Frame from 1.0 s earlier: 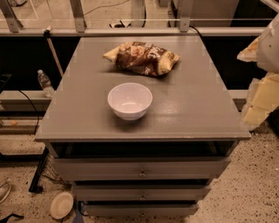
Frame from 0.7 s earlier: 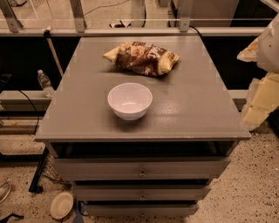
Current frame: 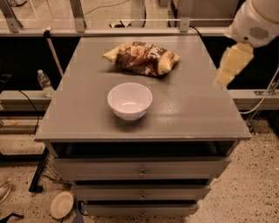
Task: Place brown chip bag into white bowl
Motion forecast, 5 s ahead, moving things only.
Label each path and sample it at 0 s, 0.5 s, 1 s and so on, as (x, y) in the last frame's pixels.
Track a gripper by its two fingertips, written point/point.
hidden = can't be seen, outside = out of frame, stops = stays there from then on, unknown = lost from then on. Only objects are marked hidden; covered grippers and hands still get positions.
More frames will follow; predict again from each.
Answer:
brown chip bag: (142, 58) (142, 58) (142, 58) (142, 58) (142, 58) (142, 58) (142, 58) (142, 58) (142, 55) (139, 51) (135, 44)
robot gripper: (218, 86)/(225, 34) (196, 73)/(213, 33) (187, 71)/(204, 31) (173, 69)/(188, 32) (158, 67)/(173, 32) (146, 66)/(159, 32) (141, 66)/(153, 34) (139, 64)/(149, 37) (140, 60)/(145, 43) (139, 52)/(142, 40) (137, 43)/(141, 33)

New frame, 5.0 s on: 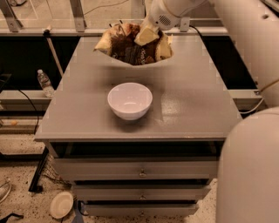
brown chip bag: (135, 44) (142, 44) (147, 47) (139, 59) (130, 67) (128, 72) (129, 74) (127, 75) (125, 76) (125, 81) (125, 81)
robot gripper: (137, 43)/(141, 33) (145, 42)/(148, 33) (151, 45)/(154, 36) (142, 57)/(145, 46) (133, 64)/(136, 53) (131, 69)/(134, 57) (131, 72)/(134, 60) (130, 72)/(133, 60) (128, 72)/(132, 59) (141, 90)/(126, 33) (143, 88)/(127, 30)

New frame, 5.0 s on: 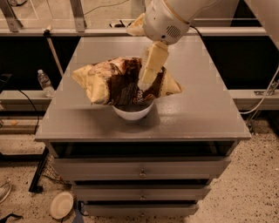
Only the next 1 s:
robot gripper: (143, 88)/(127, 30) (172, 84)/(161, 23) (201, 80)/(195, 15)

